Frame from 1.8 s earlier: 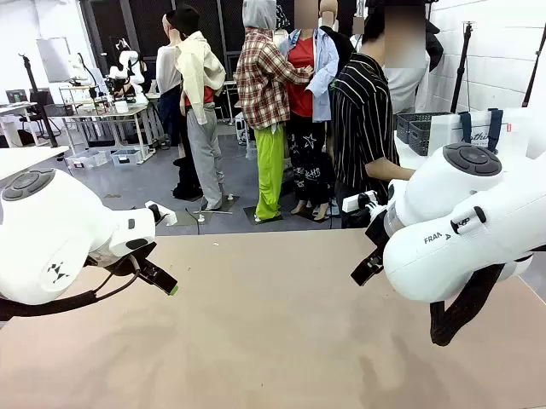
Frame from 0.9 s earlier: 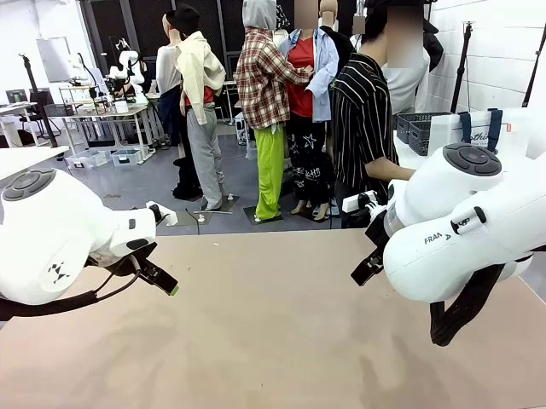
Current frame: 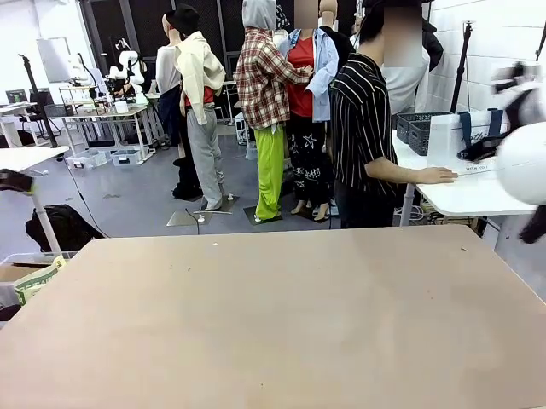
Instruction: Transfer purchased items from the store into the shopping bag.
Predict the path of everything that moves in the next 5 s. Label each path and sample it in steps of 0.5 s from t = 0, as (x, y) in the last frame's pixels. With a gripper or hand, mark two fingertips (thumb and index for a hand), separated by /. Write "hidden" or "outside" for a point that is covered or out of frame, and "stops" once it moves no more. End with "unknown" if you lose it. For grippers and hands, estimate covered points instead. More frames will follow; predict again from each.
white shopping bag with blue handles: (478, 143) (478, 143) (478, 143) (460, 136) (432, 132) (398, 130) (352, 143) (299, 165) (263, 188) (248, 234) (245, 259)
hand on the left: (445, 170)/(458, 175) (438, 162)/(450, 164) (438, 147)/(452, 149) (426, 143)/(439, 145) (397, 142)/(409, 144) (356, 143)/(367, 147) outside outside outside outside outside
hand on the right: outside outside outside outside outside (360, 210)/(364, 215) (359, 217)/(364, 223) (357, 229)/(362, 237) outside outside outside
robot's left gripper: (28, 193)/outside outside stops
robot's right gripper: (533, 149)/(485, 159) outside stops

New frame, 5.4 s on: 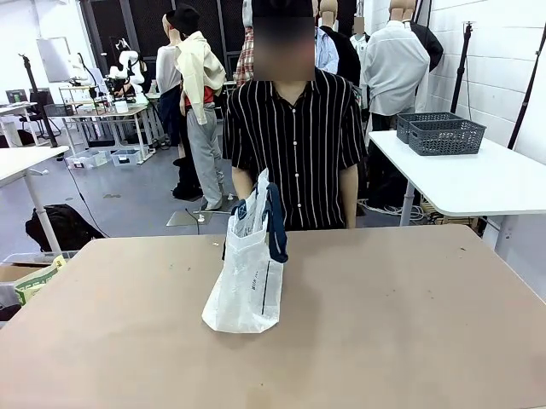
hand on the left: outside outside outside outside outside outside outside (427, 134)/(433, 137) (439, 133)/(450, 138) (449, 132)/(462, 136) (449, 133)/(463, 136)
robot's left gripper: outside outside outside (88, 169)/(60, 180) (86, 166)/(57, 177) (189, 154)/(169, 165) (213, 161)/(194, 174) (243, 174)/(224, 185) (262, 185)/(242, 194) (263, 195)/(243, 204) (267, 199)/(251, 206)
robot's right gripper: outside outside outside/(539, 161) (438, 157)/(399, 162) (449, 156)/(408, 160) (345, 181)/(308, 181) (319, 201)/(282, 202) (295, 205)/(258, 205) (291, 213)/(255, 212) (291, 218)/(255, 216) (286, 222)/(256, 220)

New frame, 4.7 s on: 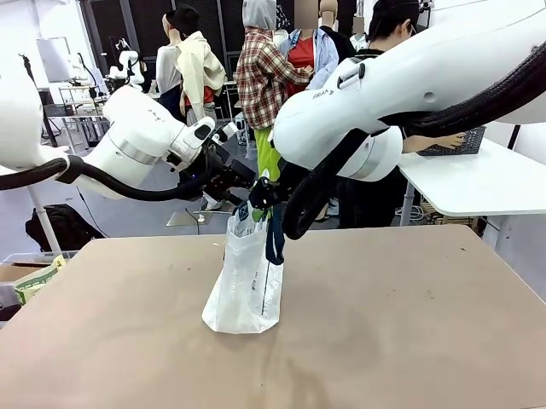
white shopping bag with blue handles: (245, 259) (247, 261) (247, 256) (244, 248) (231, 237) (228, 246) stops
dark gray plastic basket: (446, 137) (439, 139) (430, 141) (421, 141) (409, 141) hidden (388, 152) (375, 166) (344, 180) (345, 203) (347, 223)
brown spiral notebook: hidden hidden hidden hidden hidden hidden hidden hidden hidden (340, 200) (341, 221)
hand on the left: (451, 131)/(465, 135) (447, 134)/(462, 136) (435, 138)/(446, 145) (427, 142)/(437, 150) (413, 148)/(425, 154) outside outside outside outside outside outside
robot's left gripper: (264, 197)/(244, 206) (266, 201)/(253, 206) (257, 201)/(254, 202) (235, 192)/(235, 192) (184, 181)/(184, 181) (168, 196)/(168, 196) stops
robot's right gripper: (290, 220)/(255, 218) (281, 224)/(259, 223) (274, 224)/(271, 224) (278, 221)/(277, 221) (281, 224)/(280, 224) (280, 231)/(279, 231) stops

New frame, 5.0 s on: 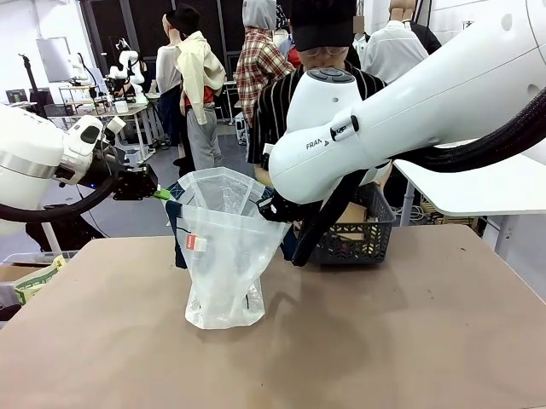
dark gray plastic basket: (347, 223) (353, 238) (358, 248) stops
brown spiral notebook: (341, 221) (346, 237) (349, 247) (350, 249) (350, 249) (350, 249) (350, 249) (350, 249) (353, 246) (337, 219) (286, 162)
hand on the left: outside (307, 221)/(298, 237) (307, 223)/(298, 238) (307, 224)/(298, 238) (306, 224)/(297, 237) (306, 224)/(297, 237) (309, 225)/(299, 238) (321, 228)/(312, 243) (336, 224)/(327, 237) (326, 193)/(318, 202) (276, 139)/(270, 150)
hand on the right: (375, 182)/(382, 195) (384, 198)/(393, 215) (389, 207)/(398, 225) (391, 208)/(398, 225) (391, 209)/(398, 224) (391, 209)/(398, 224) (391, 209)/(398, 225) (391, 209)/(403, 232) (391, 210)/(406, 236) stops

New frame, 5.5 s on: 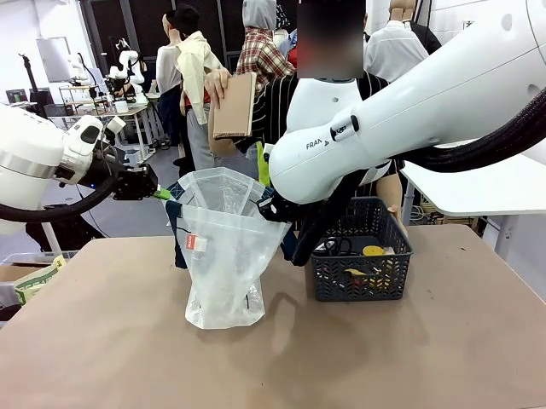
brown spiral notebook: (235, 106) (229, 167) (225, 223) (227, 260) (228, 270) stops
hand on the left: (226, 86)/(221, 97) (222, 136)/(216, 147) (225, 189)/(219, 198) (229, 225)/(221, 232) (243, 174)/(235, 182) (289, 203)/(279, 208) (342, 256)/(330, 257) (348, 246)/(338, 245) (350, 254)/(341, 256) (348, 257)/(340, 260) (312, 213)/(304, 217)

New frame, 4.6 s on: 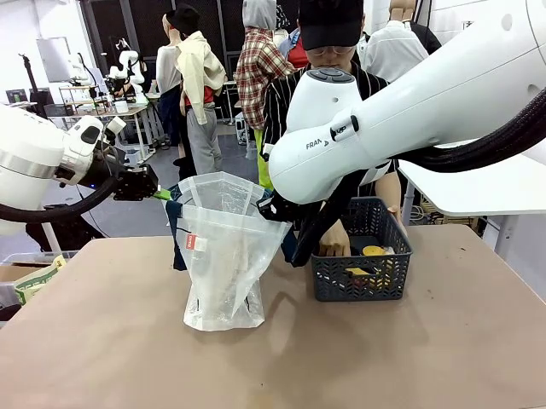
black scissors: (338, 260) hidden hidden (231, 159) hidden hidden hidden hidden hidden hidden hidden
hand on the left: (348, 257)/(340, 260) (303, 202)/(295, 207) (263, 164)/(254, 170) (243, 156)/(232, 162) outside outside outside (350, 257)/(337, 264) (356, 261)/(346, 269) (362, 269)/(351, 273) (362, 270)/(351, 273)

